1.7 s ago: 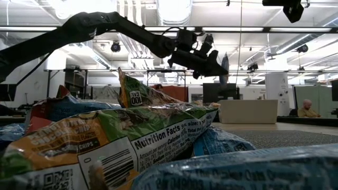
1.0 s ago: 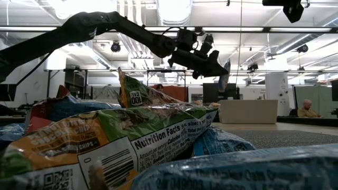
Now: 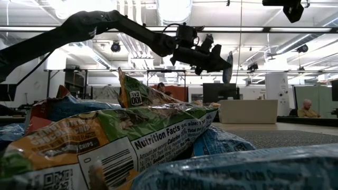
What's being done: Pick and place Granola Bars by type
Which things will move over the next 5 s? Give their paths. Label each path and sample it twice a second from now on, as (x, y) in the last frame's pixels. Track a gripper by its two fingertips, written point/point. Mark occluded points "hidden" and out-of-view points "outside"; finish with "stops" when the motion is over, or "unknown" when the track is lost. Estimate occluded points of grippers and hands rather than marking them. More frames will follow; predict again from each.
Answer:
robot's left gripper: (227, 66)/(230, 65) (227, 66)/(230, 65) (227, 68)/(229, 66) (227, 64)/(229, 63) (229, 60)/(230, 59) (227, 60)/(232, 57) (225, 63)/(230, 60) (227, 60)/(232, 57) (232, 50)/(232, 49) (222, 34)/(222, 34) (223, 8)/(223, 8)

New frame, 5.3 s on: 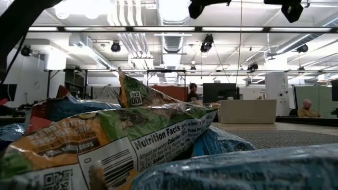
robot's right gripper: (264, 2)/(264, 2) (265, 0)/(265, 0) outside outside (265, 0)/(265, 0) (254, 3)/(254, 3) outside outside outside outside outside

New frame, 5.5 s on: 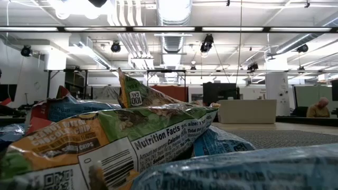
blue and orange granola bar: (243, 171) (243, 171) (243, 171) (243, 171) (243, 171) (243, 171) (243, 171) (243, 171) (243, 171) (243, 170) (232, 162)

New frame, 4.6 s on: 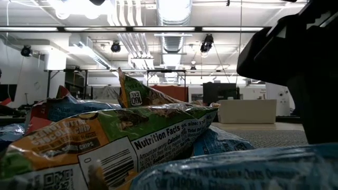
blue and orange granola bar: (243, 170) (230, 160) (243, 156) (272, 24) hidden hidden hidden (226, 7) (230, 16) (235, 26) (233, 41)
robot's right gripper: outside outside outside outside outside outside outside (228, 8)/(230, 10) (232, 22)/(234, 23) (237, 31)/(239, 31) (234, 42)/(237, 42)

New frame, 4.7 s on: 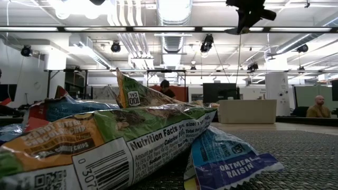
blue and orange granola bar: (237, 31) (231, 47) (229, 62) (229, 65) (230, 67) (232, 73) (237, 83) (241, 93) (242, 94) (243, 96) hidden
robot's right gripper: (238, 33)/(241, 34) (231, 51)/(233, 51) (231, 63)/(233, 63) (236, 64)/(236, 64) (235, 65)/(234, 65) (238, 79)/(238, 79) (242, 91)/(242, 92) (246, 94)/(246, 95) stops

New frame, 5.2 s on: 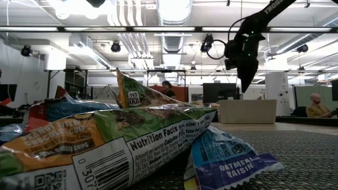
robot's left gripper: outside outside outside outside outside outside outside outside (139, 4)/outside (144, 22)/(143, 18) (138, 30)/(134, 25)
robot's right gripper: (243, 92)/(243, 92) (237, 77)/(237, 77) (230, 44)/(230, 44) outside outside outside outside outside outside outside outside

